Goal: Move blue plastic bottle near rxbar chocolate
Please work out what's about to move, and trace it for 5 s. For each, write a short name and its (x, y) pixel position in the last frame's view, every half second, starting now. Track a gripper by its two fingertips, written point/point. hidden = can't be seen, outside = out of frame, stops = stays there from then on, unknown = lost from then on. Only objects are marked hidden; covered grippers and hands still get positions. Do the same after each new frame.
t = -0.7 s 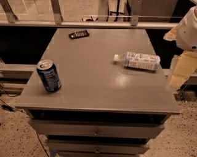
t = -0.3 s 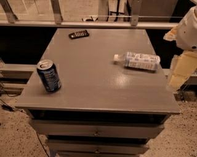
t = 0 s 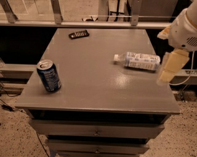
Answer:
clear plastic bottle with blue label: (139, 61) (139, 61) (138, 60) (137, 58) (136, 57) (136, 50) (139, 45) (140, 42) (140, 34) (136, 26) (128, 18)
robot gripper: (160, 83)/(158, 36) (147, 72)/(149, 32) (140, 67)/(143, 36) (135, 66)/(138, 44) (131, 64)/(133, 52) (131, 58)/(133, 45) (134, 52)/(136, 40) (135, 48)/(137, 37) (133, 38)/(138, 30) (127, 29)/(134, 24) (118, 20)/(127, 17)

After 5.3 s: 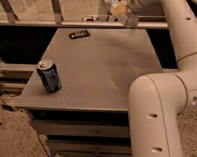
clear plastic bottle with blue label: (123, 13) (119, 13) (110, 12) (104, 16) (101, 25) (98, 29) (96, 33) (98, 35) (98, 36) (97, 36) (97, 36)
robot gripper: (112, 14)/(122, 13) (109, 13)/(119, 12) (100, 10)/(110, 11) (94, 14)/(105, 15) (92, 23)/(103, 24) (90, 27)/(102, 29) (87, 31)/(100, 33) (89, 33)/(102, 35) (90, 33)/(105, 36) (86, 27)/(115, 36) (94, 20)/(125, 33)

